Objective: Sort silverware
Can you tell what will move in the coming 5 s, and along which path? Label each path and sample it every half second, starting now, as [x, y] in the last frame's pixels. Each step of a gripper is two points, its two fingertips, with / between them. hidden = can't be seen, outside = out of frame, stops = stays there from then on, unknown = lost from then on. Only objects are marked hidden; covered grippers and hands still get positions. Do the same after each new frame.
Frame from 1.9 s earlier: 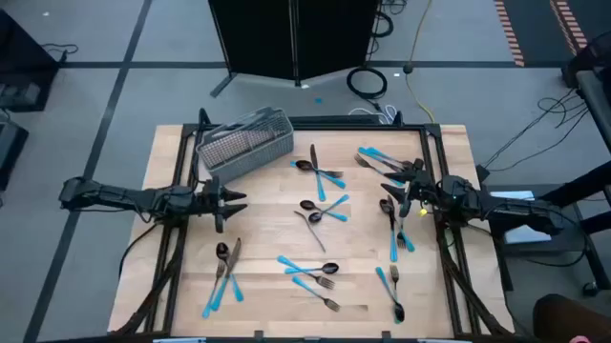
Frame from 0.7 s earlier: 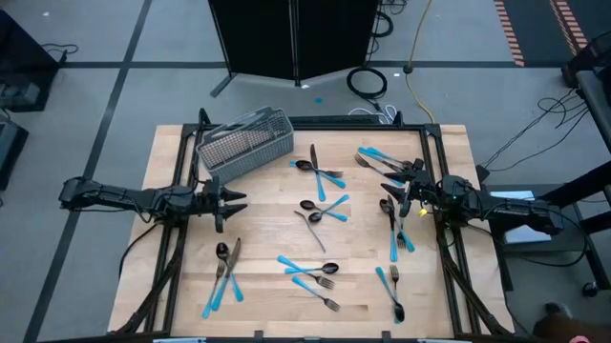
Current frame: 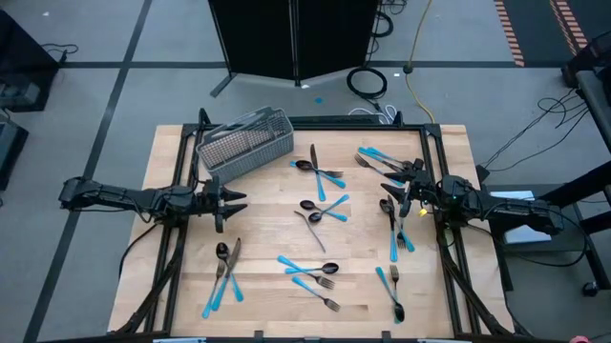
robot's left gripper: [247, 197]/[248, 206] [247, 197]/[248, 206] [247, 197]/[248, 206] [247, 197]/[248, 206] [247, 197]/[248, 206] [247, 197]/[248, 206] [247, 197]/[248, 206] [246, 194]/[248, 204] [245, 187]/[247, 195] [244, 199]/[241, 207] [256, 237]/[259, 246]
robot's right gripper: [381, 184]/[384, 175] [381, 184]/[384, 175] [381, 184]/[384, 175] [381, 184]/[384, 175] [381, 184]/[384, 175] [381, 184]/[384, 175] [381, 184]/[384, 175] [381, 184]/[384, 175] [382, 181]/[385, 172] [385, 187]/[385, 177] [384, 167]/[386, 157]

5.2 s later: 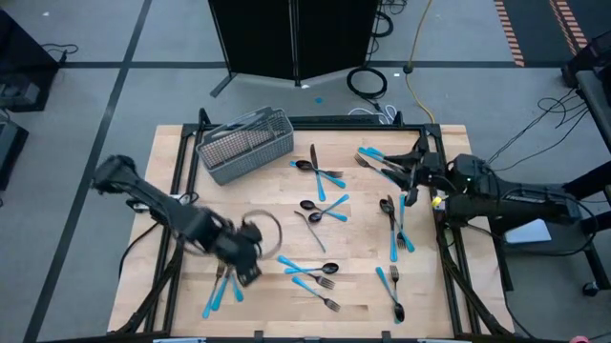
blue-handled knife: [226, 274] [226, 274] [226, 274] [226, 274] [226, 274] [232, 271] [249, 236] [237, 155] [236, 149] [235, 144] hidden
robot's left gripper: [249, 262]/[254, 270] [224, 278]/[231, 285] [219, 275]/[227, 281] [223, 276]/[230, 282] [223, 276]/[228, 281] [227, 278]/[227, 279] [262, 236]/[262, 237] [236, 137]/[237, 137] [232, 136]/[232, 136] [238, 146]/[241, 145] [235, 146]/[238, 146]

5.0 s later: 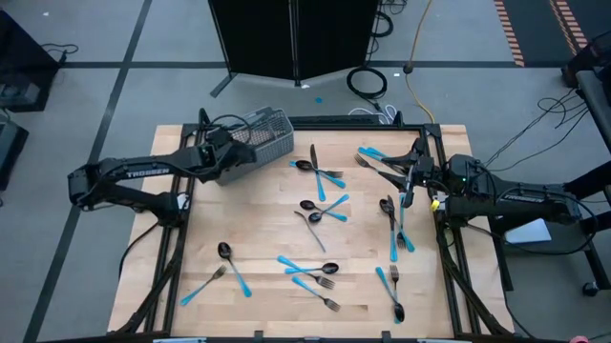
robot's left gripper: [235, 146]/[238, 146] [232, 154]/[235, 154] [229, 150]/[233, 150] [269, 152]/[271, 153] [312, 183]/[313, 186] [310, 188]/[311, 192] [302, 214]/[302, 226] [297, 217]/[295, 231] [307, 184]/[308, 199] [306, 169]/[308, 183] [306, 170]/[308, 185]
robot's right gripper: [378, 172]/[380, 161] [378, 172]/[380, 161] [378, 172]/[380, 161] [377, 172]/[380, 161] [370, 167]/[375, 156] [370, 166]/[375, 156] [380, 175]/[385, 166] [378, 210]/[381, 202] [381, 188]/[387, 180] [377, 167]/[382, 159] [377, 163]/[381, 156]

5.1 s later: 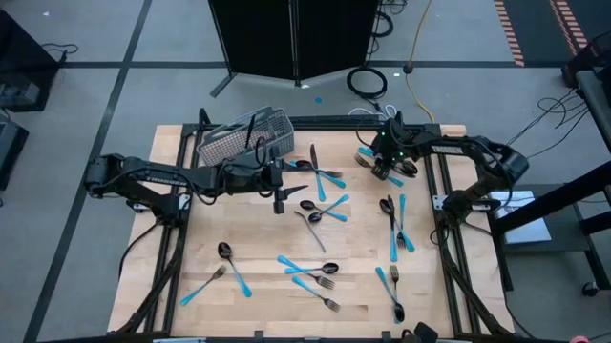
blue-handled knife: [383, 161] [383, 161] [383, 161] [376, 159] [370, 157] [360, 159] [344, 170] [325, 198] [316, 203] [313, 205] [314, 208]
robot's left gripper: [306, 170]/[308, 185] [306, 171]/[308, 185] [306, 171]/[307, 186] [306, 171]/[307, 186] [306, 171]/[307, 186] [306, 167]/[308, 181] [295, 162]/[300, 169] [303, 188]/[308, 191] [305, 211]/[310, 215] [304, 215]/[308, 220] [306, 217]/[306, 217]
robot's right gripper: [377, 164]/[381, 157] [380, 161]/[383, 157] [380, 164]/[381, 162] [378, 159]/[379, 159] [367, 153]/[367, 153] [354, 150]/[354, 150] [339, 174]/[339, 174] [321, 200]/[321, 199] [311, 207]/[311, 207] [308, 210]/[308, 210] [308, 215]/[308, 214]

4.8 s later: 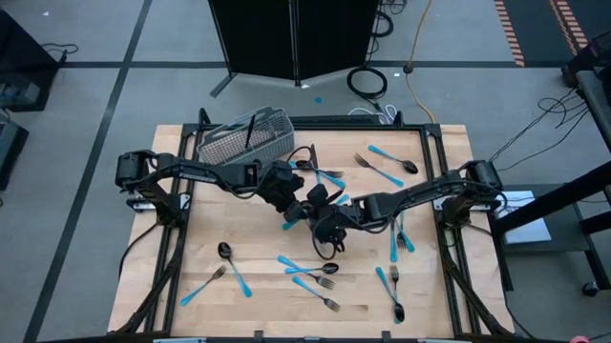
blue-handled knife: [313, 209] [315, 208] [289, 158] [233, 123] [231, 125] [239, 127] [238, 136] [237, 145] [237, 147] [237, 148] hidden
robot's left gripper: [306, 216]/[307, 217] [308, 214]/[308, 214] [285, 163]/[285, 163] [232, 136]/[232, 136] [234, 133]/[234, 133] [241, 133]/[241, 133] [240, 134]/[243, 134] [236, 133]/[246, 137] [259, 143]/[267, 151] [269, 148]/[269, 149] [266, 134]/[266, 134]
robot's right gripper: [309, 214]/[308, 213] [311, 214]/[309, 210] [348, 217]/[346, 203] stops

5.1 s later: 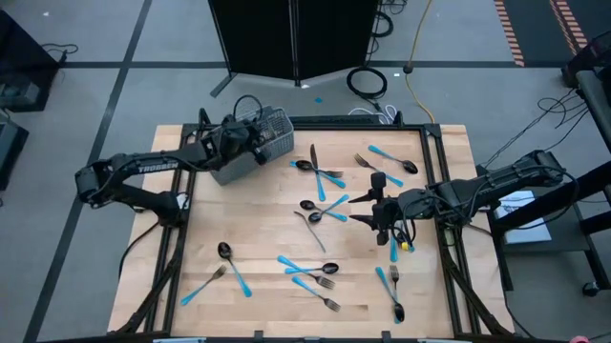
robot's left gripper: [261, 129]/[261, 129] [255, 118]/[255, 118] [258, 132]/[258, 132] [289, 166]/[289, 166] [296, 168]/[298, 175] stops
robot's right gripper: [349, 215]/[348, 203] [349, 215]/[348, 203] [345, 206]/[347, 194] [325, 176]/[332, 169] [312, 182]/[319, 176] [313, 182]/[321, 176] [316, 180]/[324, 175] [315, 181]/[324, 176] [314, 182]/[322, 178] [320, 180]/[321, 180] [323, 187]/[324, 187]

